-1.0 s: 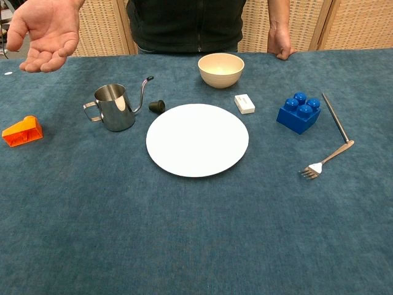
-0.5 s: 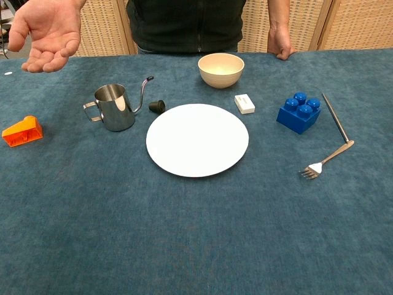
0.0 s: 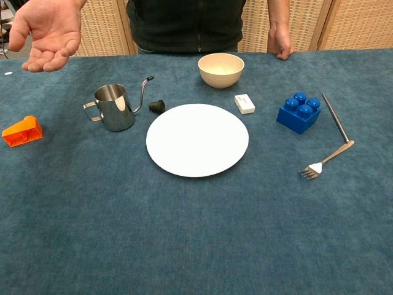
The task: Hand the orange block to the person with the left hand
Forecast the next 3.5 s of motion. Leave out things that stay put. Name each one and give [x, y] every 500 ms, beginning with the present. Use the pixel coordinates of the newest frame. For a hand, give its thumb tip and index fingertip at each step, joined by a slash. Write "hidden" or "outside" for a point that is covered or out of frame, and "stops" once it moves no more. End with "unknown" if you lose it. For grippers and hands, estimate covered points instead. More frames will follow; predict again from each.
orange toy block: [23, 132] [23, 132] [24, 134] [14, 118] hidden [23, 28] [36, 47] [37, 47]
robot hand: outside [9, 146]/[21, 108] [21, 145]/[25, 118] [12, 128]/[15, 103] outside [17, 42]/[9, 11] [20, 49]/[1, 22] outside

